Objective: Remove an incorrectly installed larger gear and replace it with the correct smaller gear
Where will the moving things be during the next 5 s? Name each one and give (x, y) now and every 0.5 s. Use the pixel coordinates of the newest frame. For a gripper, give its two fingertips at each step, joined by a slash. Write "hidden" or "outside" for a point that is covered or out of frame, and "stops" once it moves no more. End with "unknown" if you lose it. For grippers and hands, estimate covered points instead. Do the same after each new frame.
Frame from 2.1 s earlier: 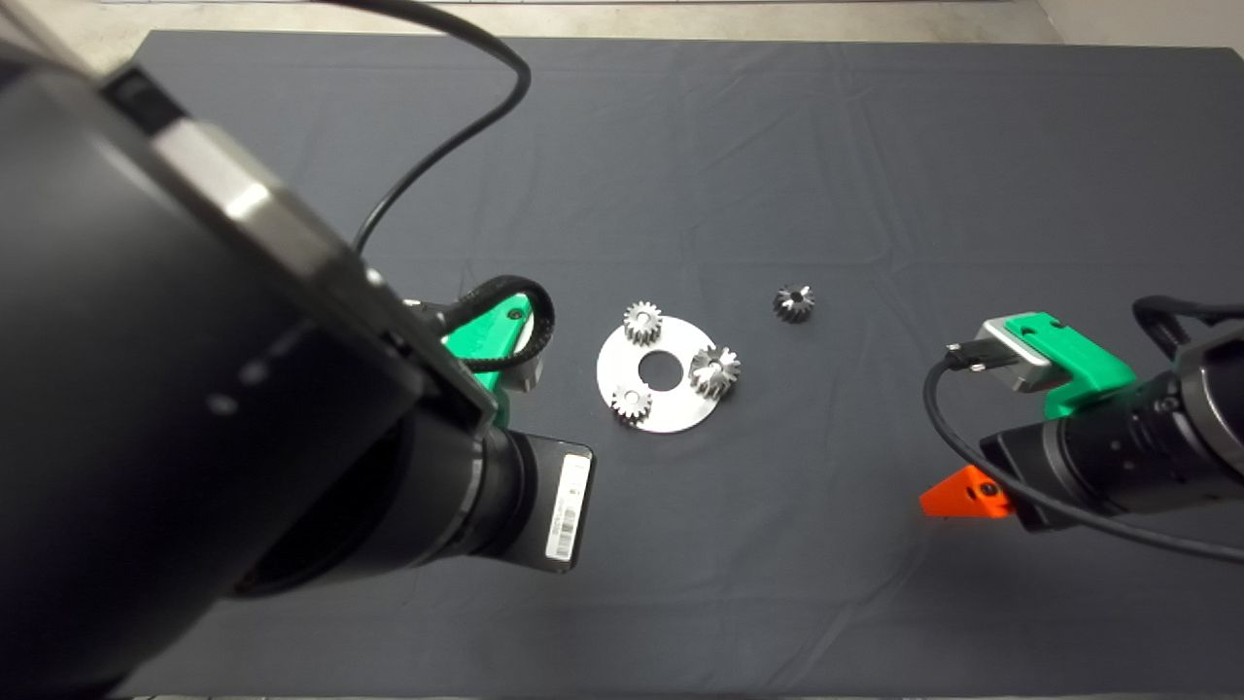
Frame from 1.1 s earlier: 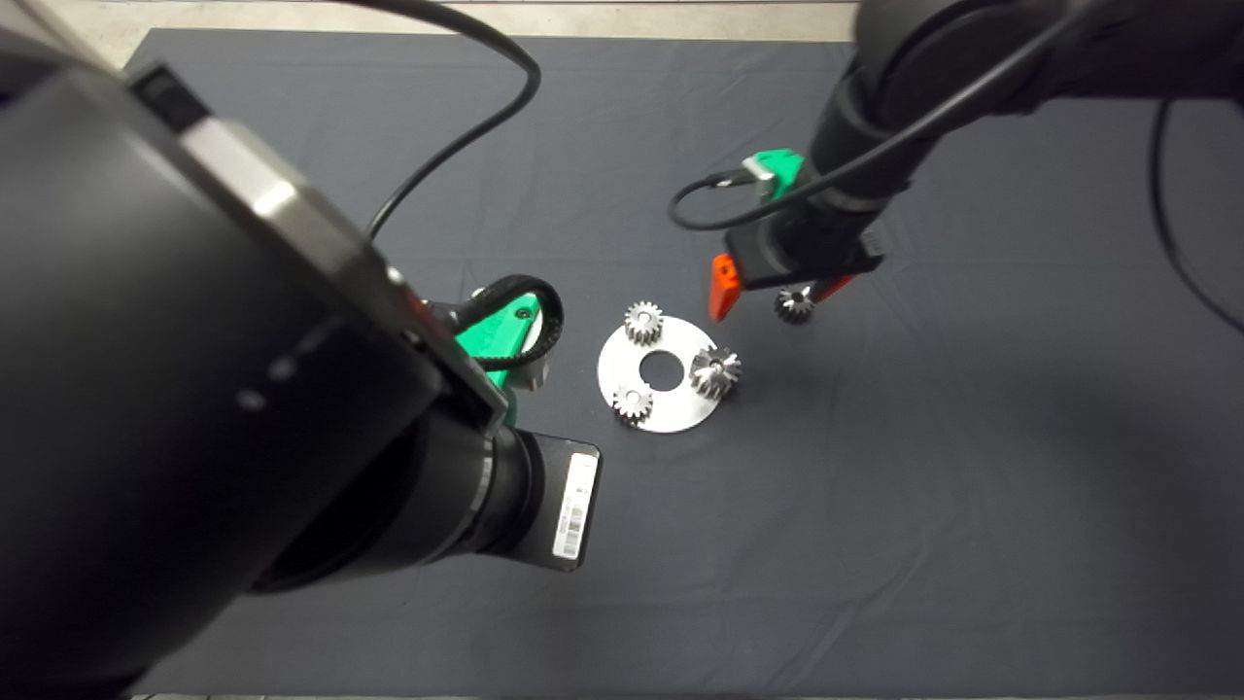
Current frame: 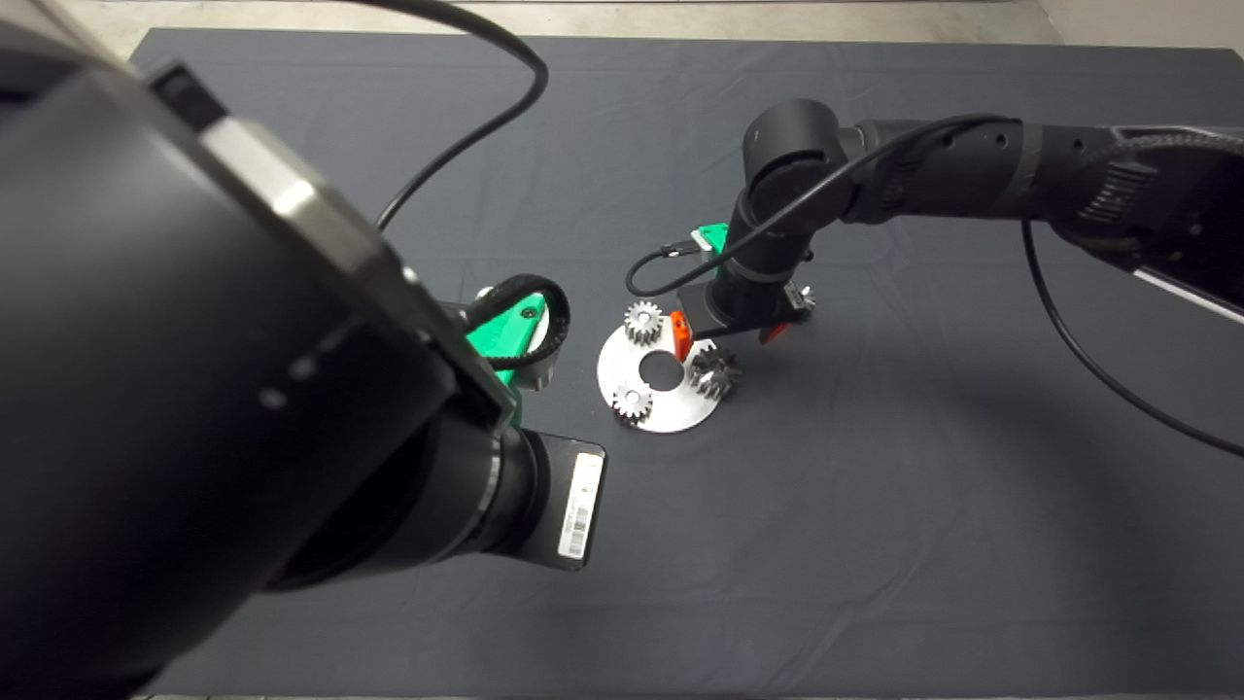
large metal gear: (715, 371) (715, 371) (715, 371) (715, 371) (715, 371) (715, 371) (715, 371) (716, 360) (729, 257) (908, 295) (1020, 362)
robot's left gripper: (497, 500)/(576, 514) (499, 496)/(578, 509) (499, 496)/(578, 509) (500, 496)/(579, 510) (506, 493)/(585, 506) (510, 491)/(588, 503) (514, 482)/(593, 492) (521, 471)/(599, 480) (527, 466)/(605, 475) (544, 466)/(622, 476) (568, 469)/(646, 482)
robot's right gripper: (686, 354)/(759, 341) (684, 367)/(755, 353) (674, 369)/(745, 355) (675, 370)/(736, 358) (679, 373)/(729, 363) (688, 372)/(727, 364) (690, 370)/(727, 363) (692, 361)/(728, 354) (707, 259)/(745, 251) (861, 282)/(900, 283) (1015, 354)/(1059, 359)

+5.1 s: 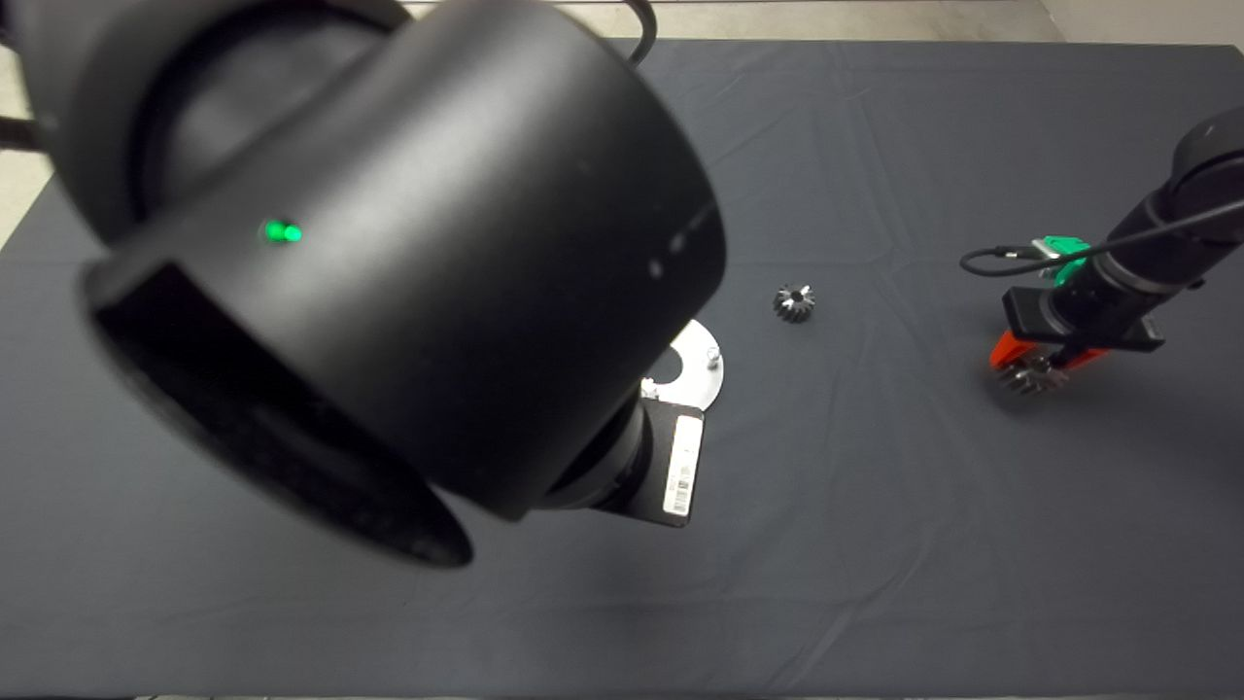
large metal gear: (1034, 371) (1032, 385) (1010, 385) (999, 386) stops
robot's right gripper: (1010, 361)/(1053, 366) (1006, 379)/(1051, 382) (991, 377)/(1042, 380) (947, 370)/(1005, 370) (862, 198)/(934, 187) (793, 226)/(869, 214) (771, 280)/(841, 267) (771, 292)/(839, 278) (782, 306)/(848, 295) (782, 296)/(848, 288) (779, 295)/(845, 289)

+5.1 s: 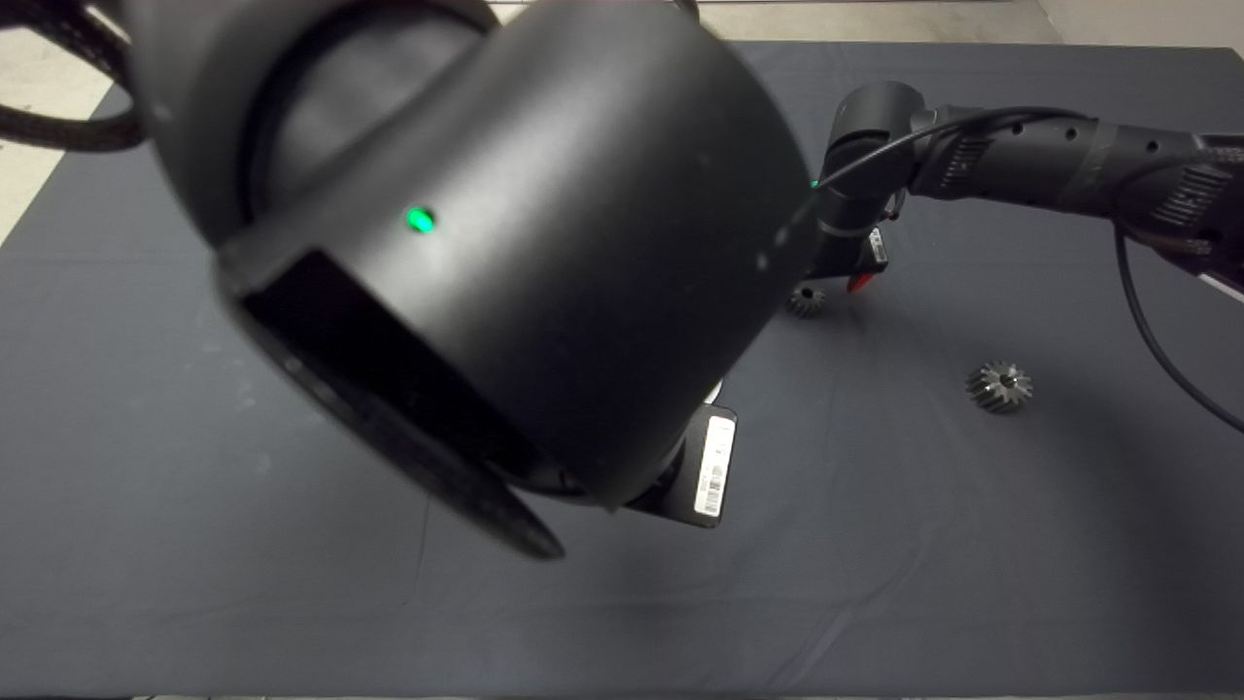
robot's right gripper: (779, 296)/(845, 290) (779, 298)/(841, 294) (782, 299)/(833, 296) (783, 299)/(823, 297) (787, 300)/(820, 298) (786, 300)/(816, 298) (804, 240)/(836, 238) (798, 221)/(830, 218) (737, 242)/(768, 238) (689, 332)/(719, 329) (691, 332)/(720, 329)

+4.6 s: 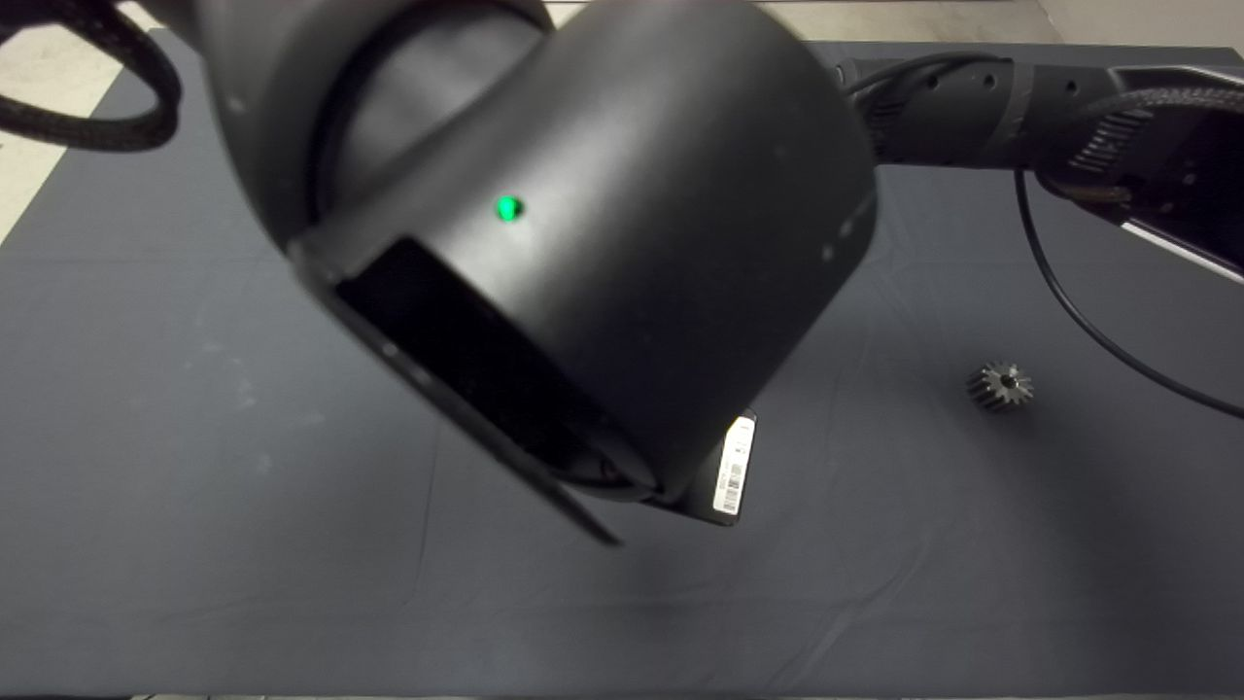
robot's right gripper: (690, 334)/(719, 330) (692, 332)/(721, 328) (701, 336)/(730, 333) (696, 340)/(724, 336) (696, 340)/(724, 336) (695, 341)/(722, 336) (694, 340)/(721, 335) (694, 340)/(721, 335) (696, 349)/(724, 344) (705, 358)/(732, 353) (696, 347)/(723, 342)

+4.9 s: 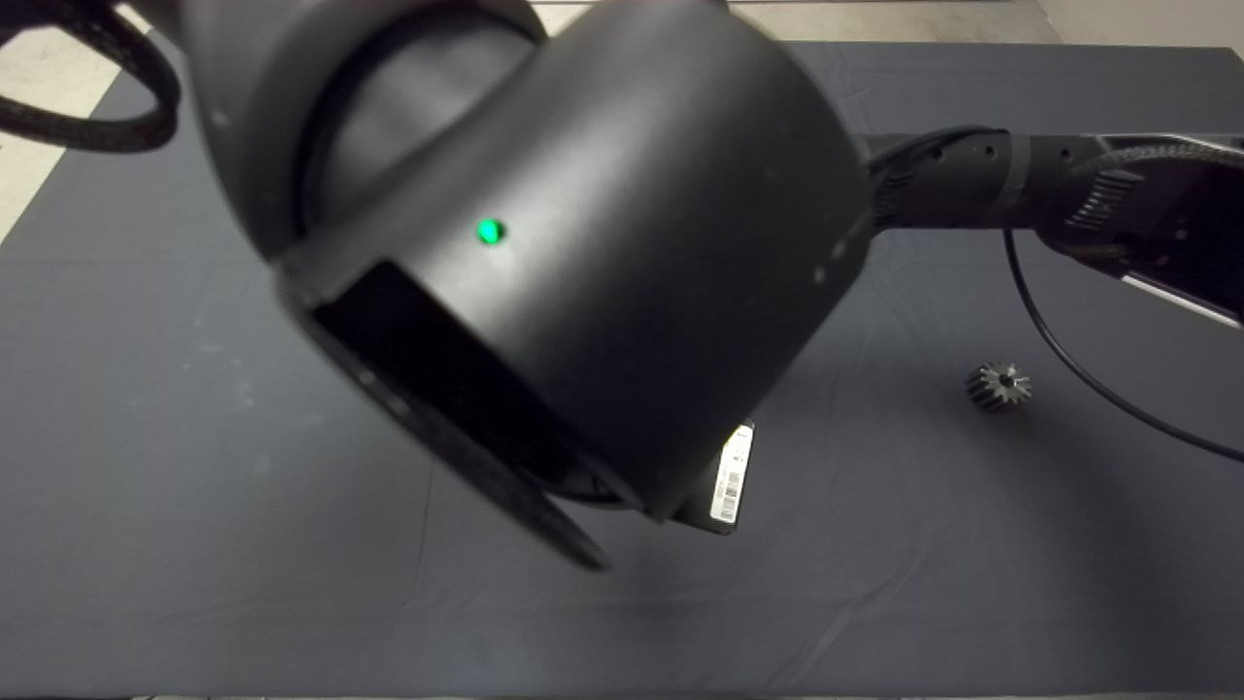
robot's right gripper: (700, 348)/(727, 343) (667, 349)/(694, 344) (682, 348)/(709, 343) (697, 366)/(725, 360) (702, 355)/(729, 350) stops

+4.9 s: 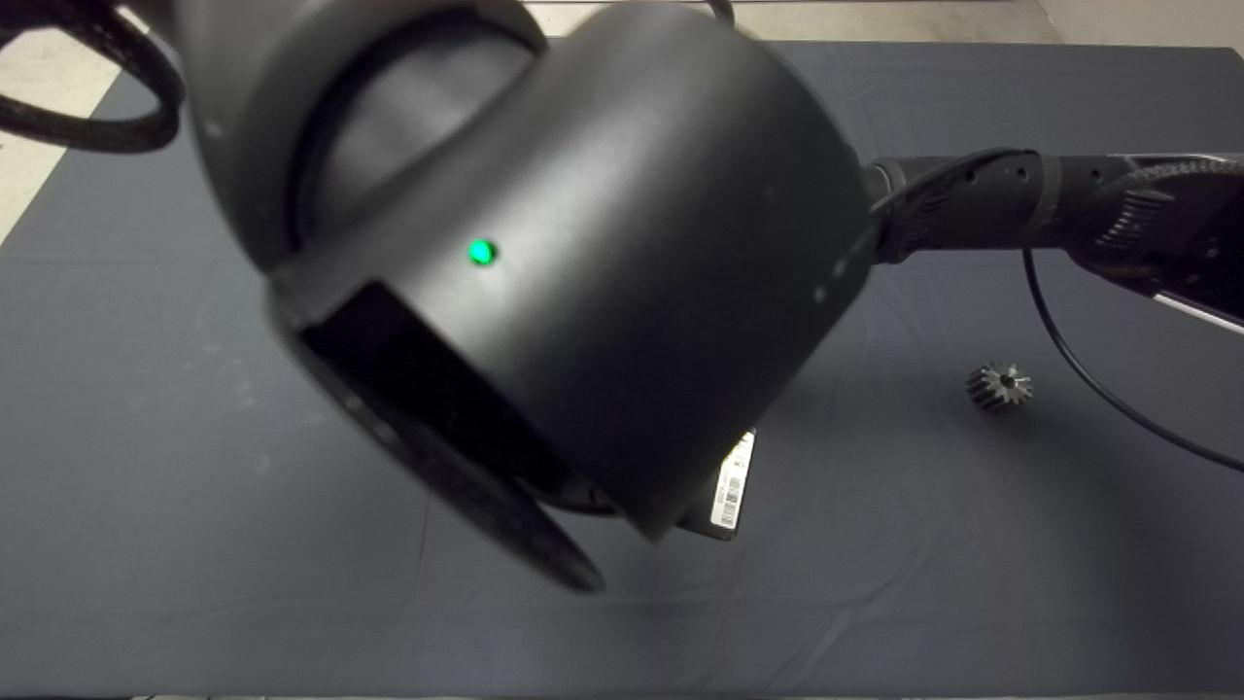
robot's left gripper: (606, 469)/(684, 488) (604, 472)/(683, 491) (605, 472)/(683, 491) (605, 472)/(683, 491) (605, 471)/(684, 490) (605, 471)/(684, 490) (605, 471)/(683, 490) (595, 468)/(674, 486) (581, 501)/(660, 524) (579, 517)/(659, 541) (548, 552)/(629, 578)
robot's right gripper: (708, 352)/(735, 347) (705, 356)/(732, 352) (705, 357)/(731, 352) (704, 357)/(731, 352) (703, 357)/(733, 352) (697, 375)/(734, 368) (691, 362)/(742, 351) (791, 222)/(875, 196) (1017, 334)/(1116, 312) (1056, 387)/(1159, 369) (1016, 500)/(1107, 482)

